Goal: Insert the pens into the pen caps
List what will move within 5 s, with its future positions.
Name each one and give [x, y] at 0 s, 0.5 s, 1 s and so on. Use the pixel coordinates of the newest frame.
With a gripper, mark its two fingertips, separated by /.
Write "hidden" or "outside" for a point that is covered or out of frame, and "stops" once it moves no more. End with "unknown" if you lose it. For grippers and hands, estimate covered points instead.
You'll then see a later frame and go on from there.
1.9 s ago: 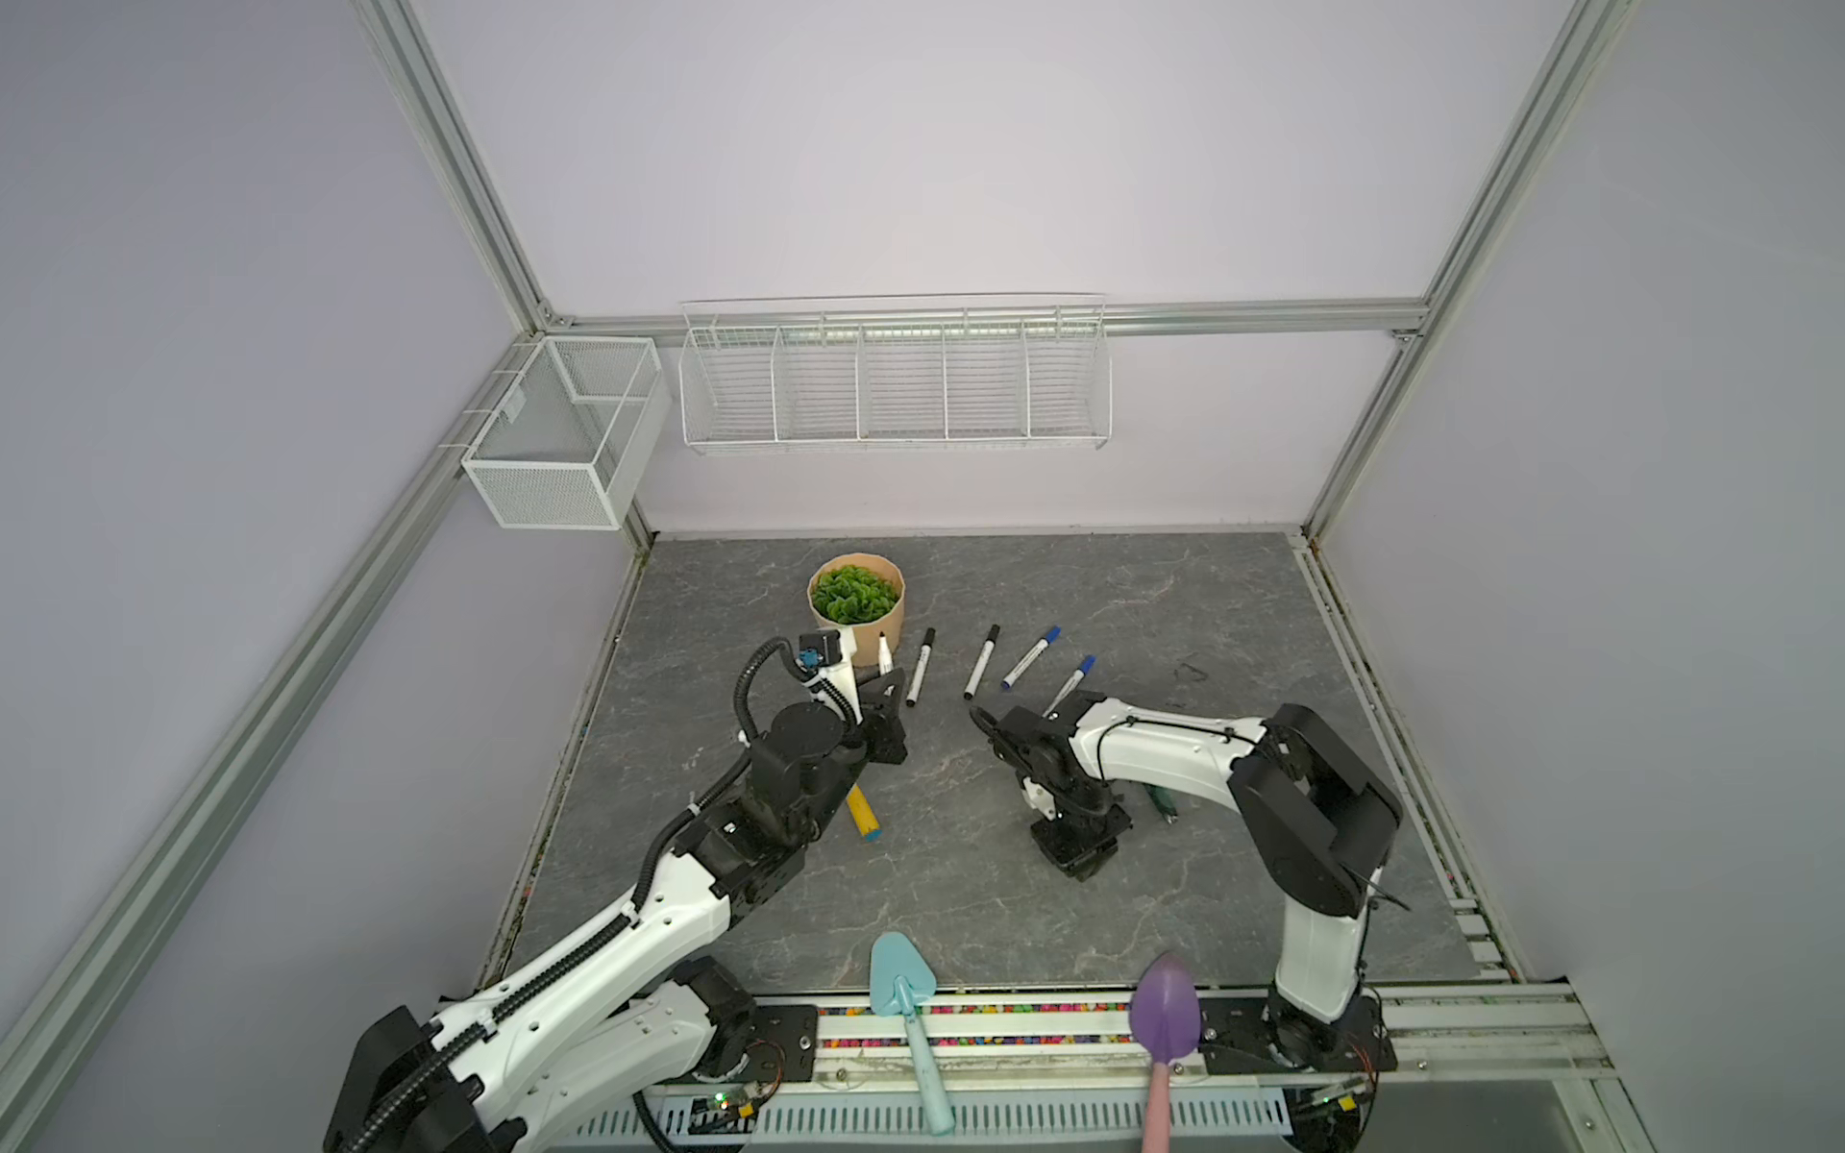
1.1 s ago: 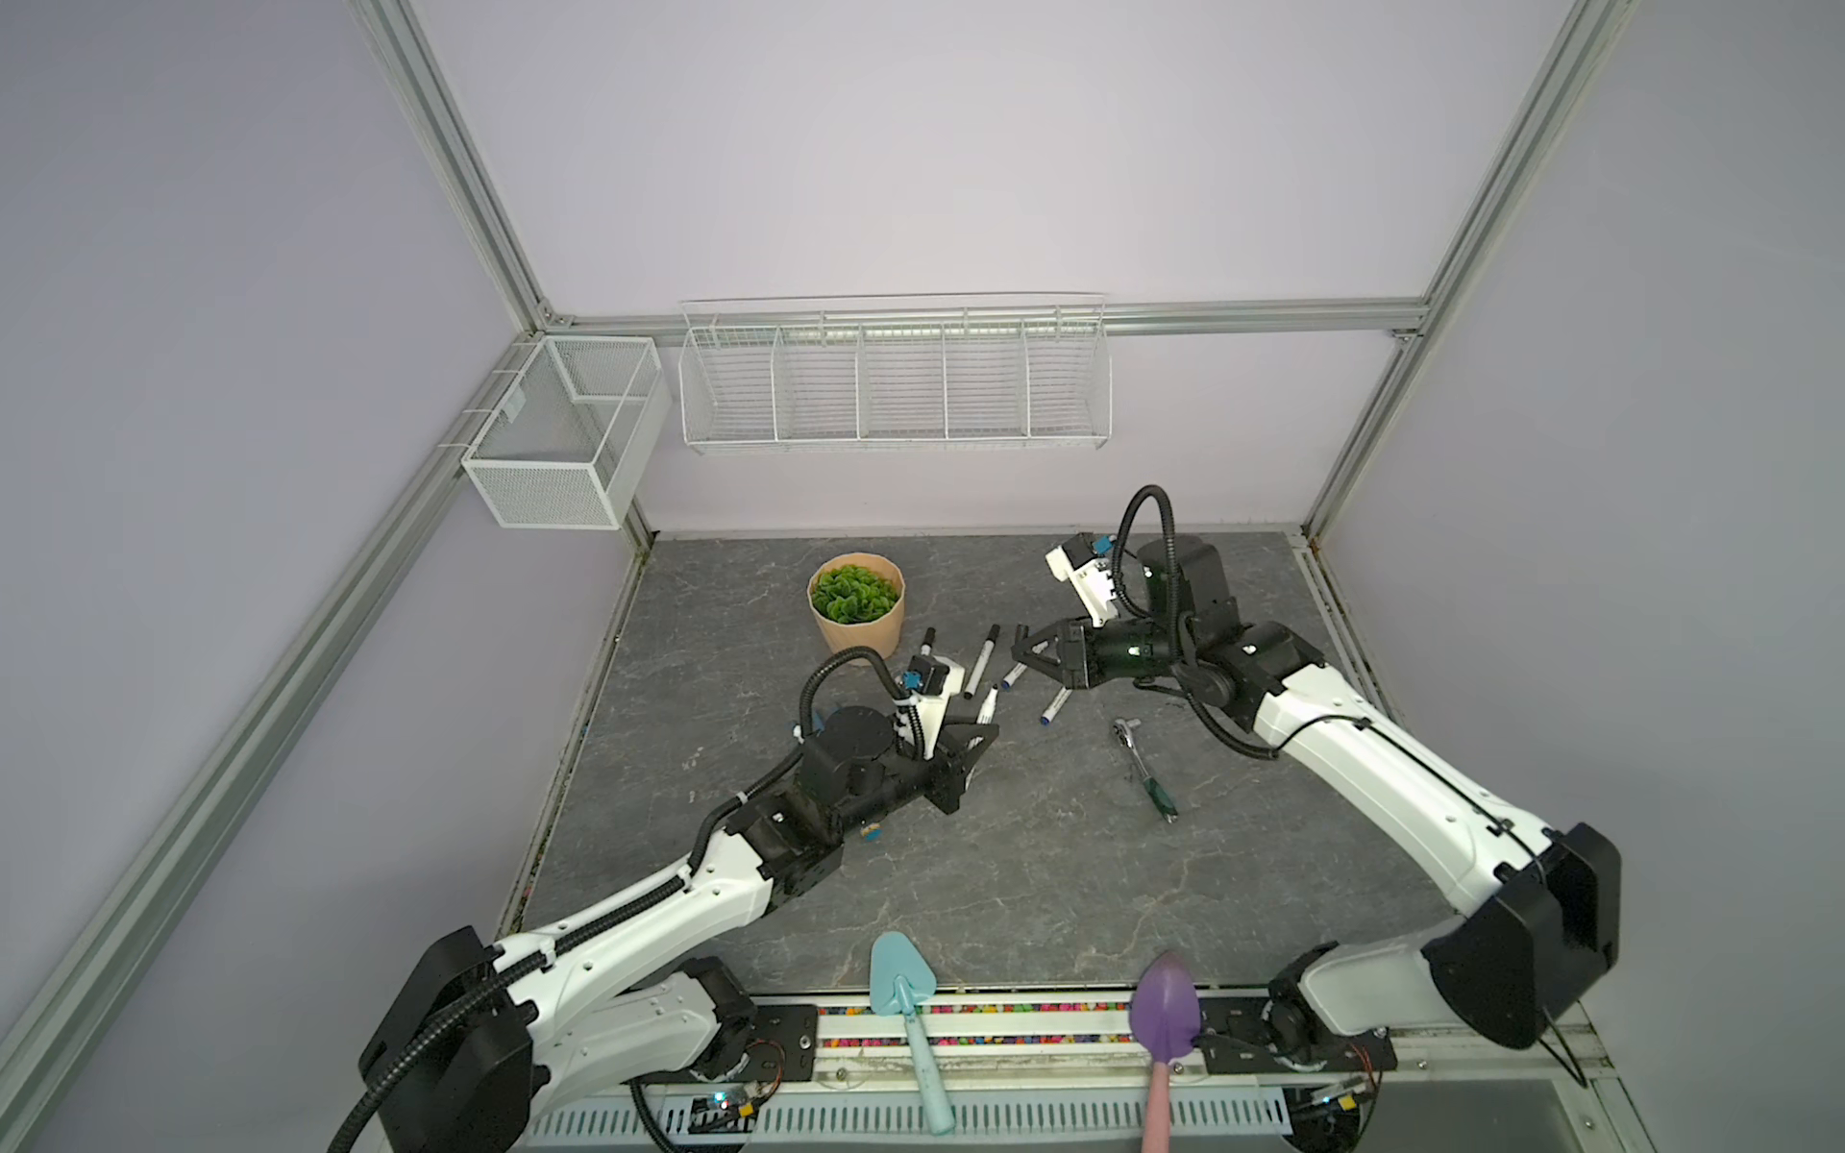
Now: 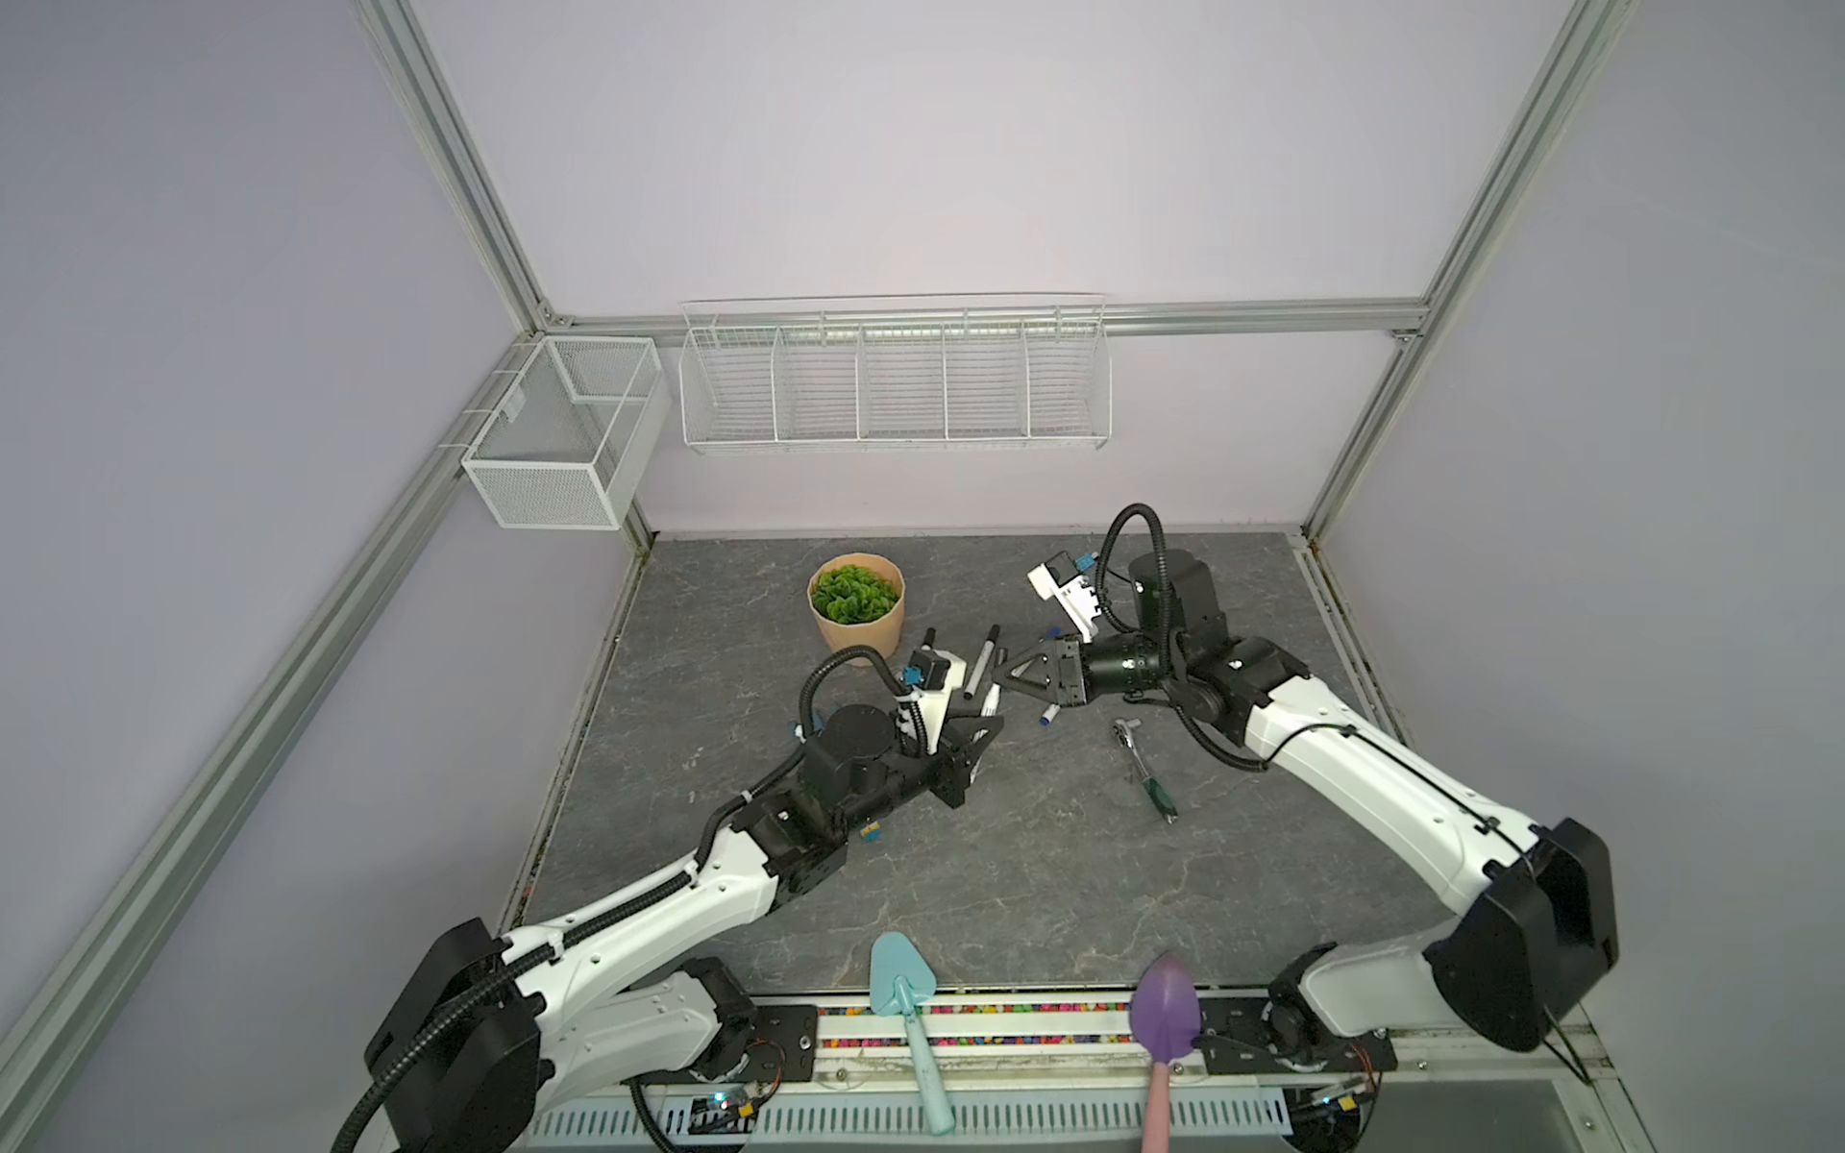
left gripper: [977, 718]/[1000, 724] [980, 721]/[1003, 726] [980, 721]/[1004, 727] [982, 725]/[1006, 731] [983, 726]/[1006, 732] [985, 725]/[1008, 732] [992, 722]/[1015, 730] [995, 723]/[1018, 729] [999, 726]/[1022, 734] [1015, 717]/[1035, 726] [1019, 712]/[1039, 720]

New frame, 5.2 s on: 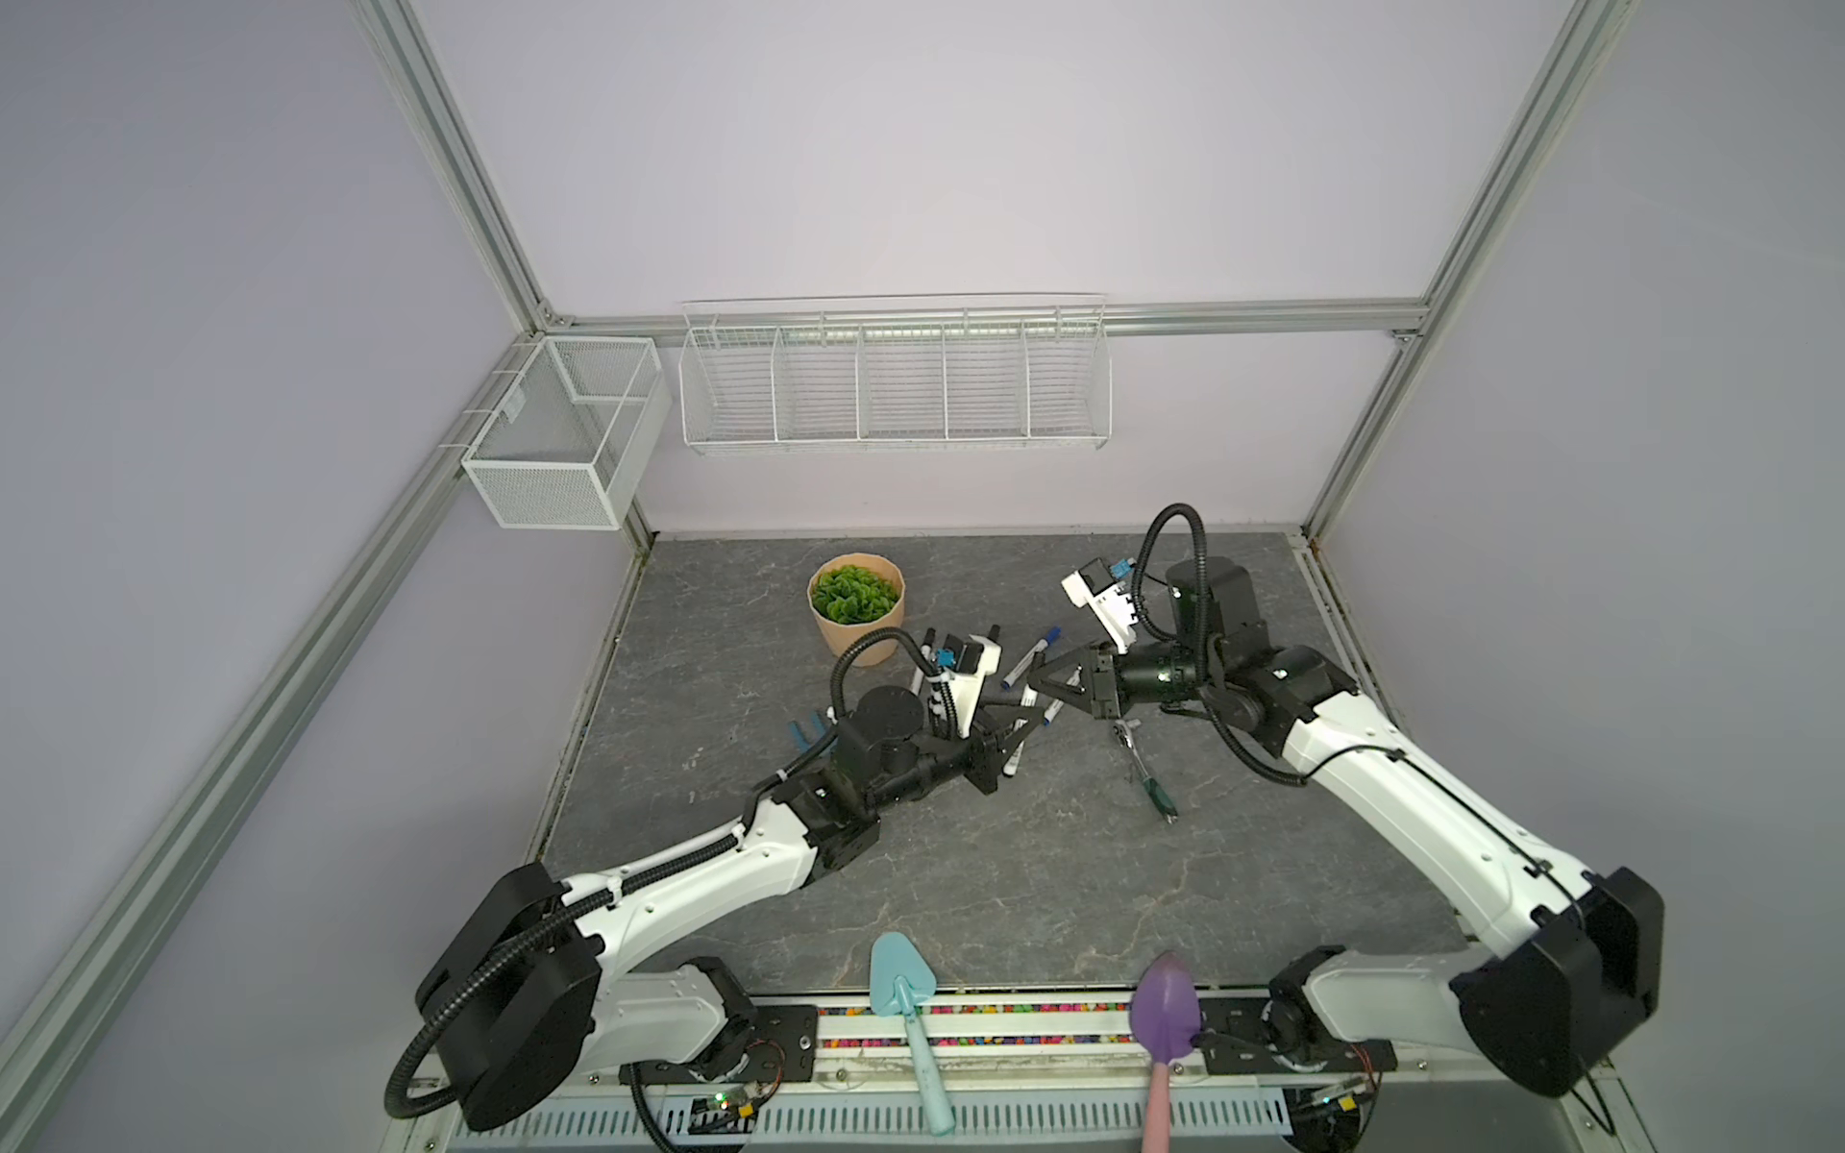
white marker pen: [1020, 729] [1029, 683] [1023, 681] [1020, 683] [1020, 691] [1013, 716] [997, 729] [987, 728] [983, 714] [980, 701] [998, 729]
black pen cap: [1032, 677] [1041, 631] [1037, 635] [1032, 640] [1032, 648] [1027, 677] [1008, 692] [995, 694] [990, 681] [987, 669] [1004, 692]
left gripper: [1020, 709]/[1041, 718] [1026, 671]/[1044, 680] [1023, 666]/[1044, 678] [1023, 669]/[1044, 680] [1022, 676]/[1041, 686] [1012, 699]/[1030, 708] [995, 713]/[1012, 720] [984, 715]/[1001, 721] [979, 703]/[996, 709] [975, 693]/[992, 698] [992, 716]/[1012, 723]
right gripper: [1029, 672]/[1029, 683] [1035, 679]/[1038, 702] [1033, 620]/[1037, 640] [1015, 623]/[1026, 643] [1018, 633]/[1028, 653] [1021, 668]/[1027, 685] [1002, 685]/[1011, 701] [989, 689]/[1001, 703] [985, 677]/[996, 691] [981, 667]/[992, 681] [993, 685]/[1005, 702]

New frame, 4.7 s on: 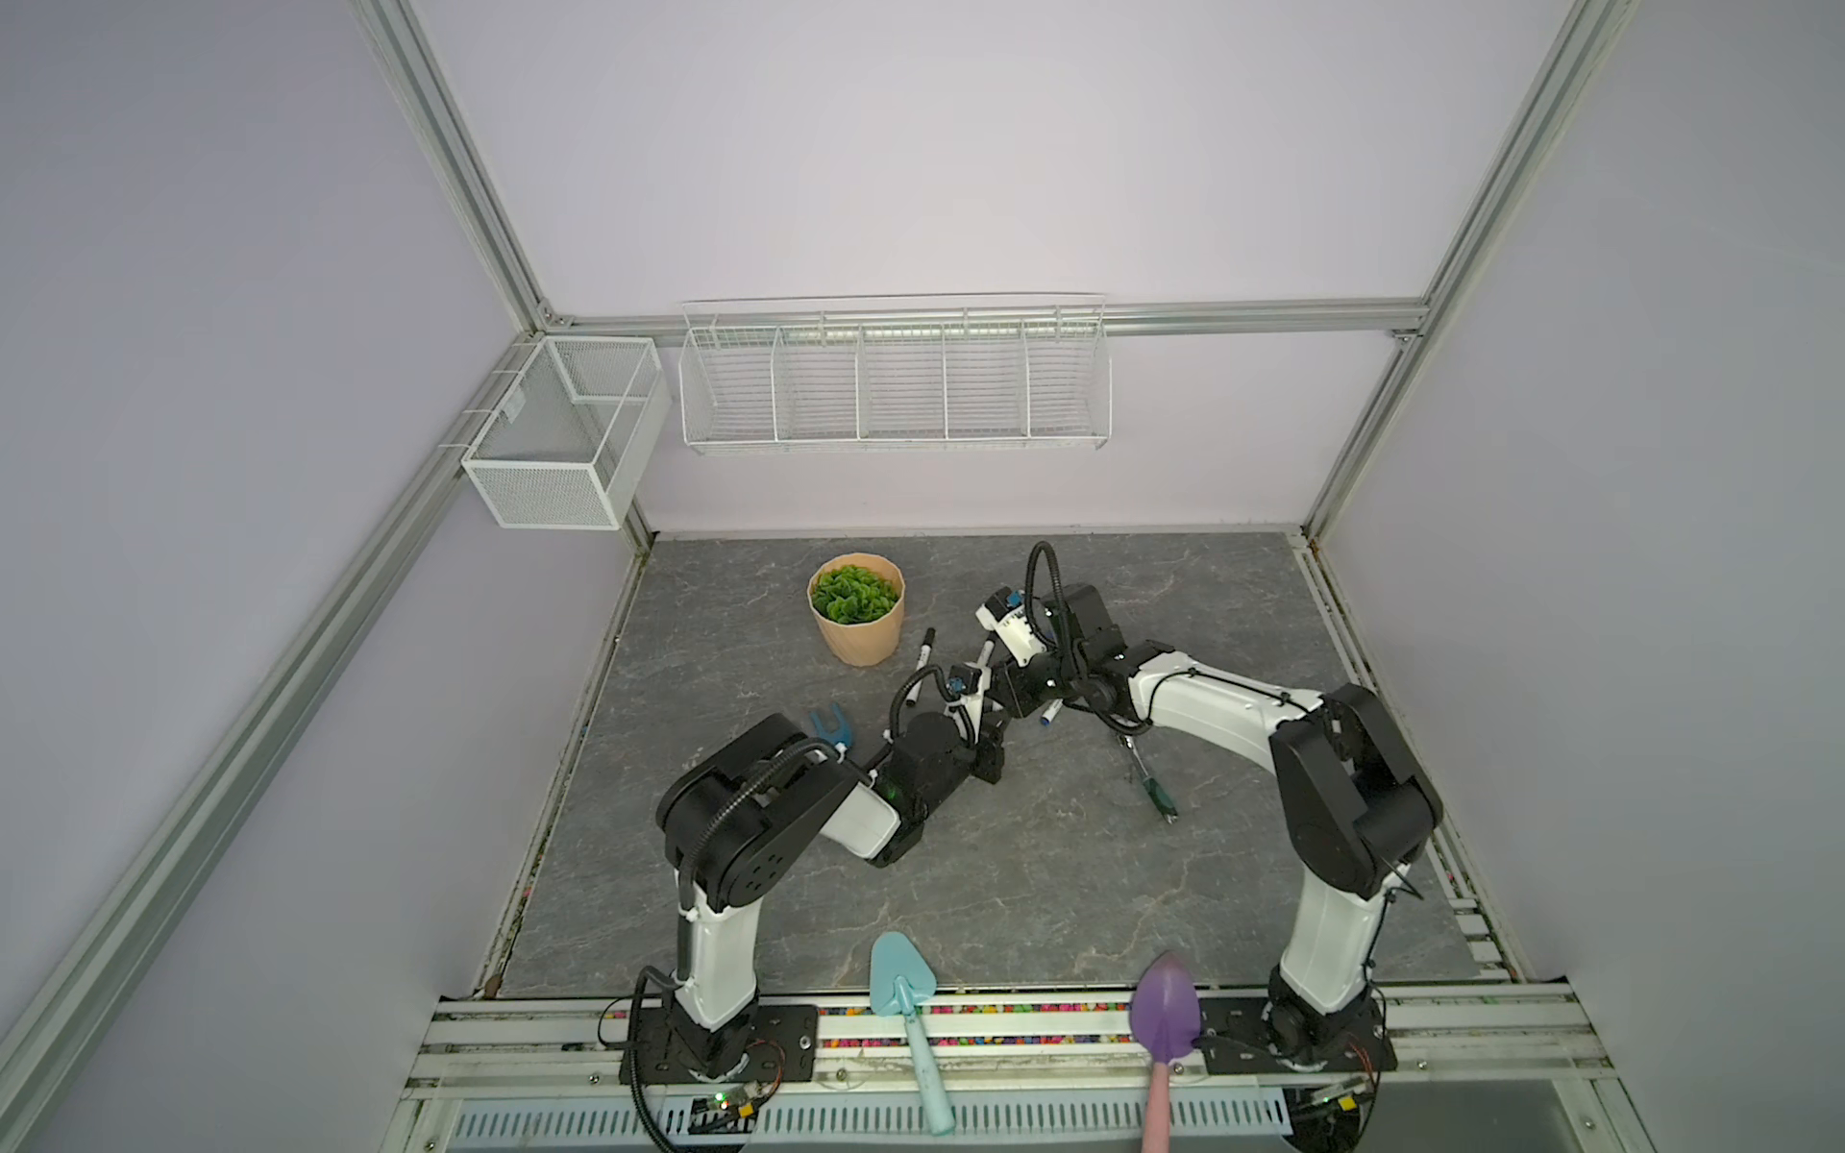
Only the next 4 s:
white marker pen: [983, 706] [1010, 749] [1022, 744] [1026, 732] [1003, 749] stops
black pen cap: [992, 675] [1014, 706] [1026, 701] [1038, 689] [1018, 712] stops
left gripper: [977, 698]/[997, 703] [1005, 732]/[1025, 740] [1016, 727]/[1036, 736] [1021, 715]/[1041, 723] [1000, 735]/[1020, 744] [963, 733]/[985, 739] [724, 696]/[762, 684] [677, 703]/[720, 686] [679, 692]/[752, 681]
right gripper: [986, 672]/[997, 686] [1000, 697]/[1011, 716] [1016, 667]/[1030, 687] [1065, 639]/[1071, 659] [1075, 651]/[1081, 672] [1097, 656]/[1102, 671] [1173, 691]/[1195, 692] [1202, 700]/[1215, 723] [1201, 700]/[1209, 732]

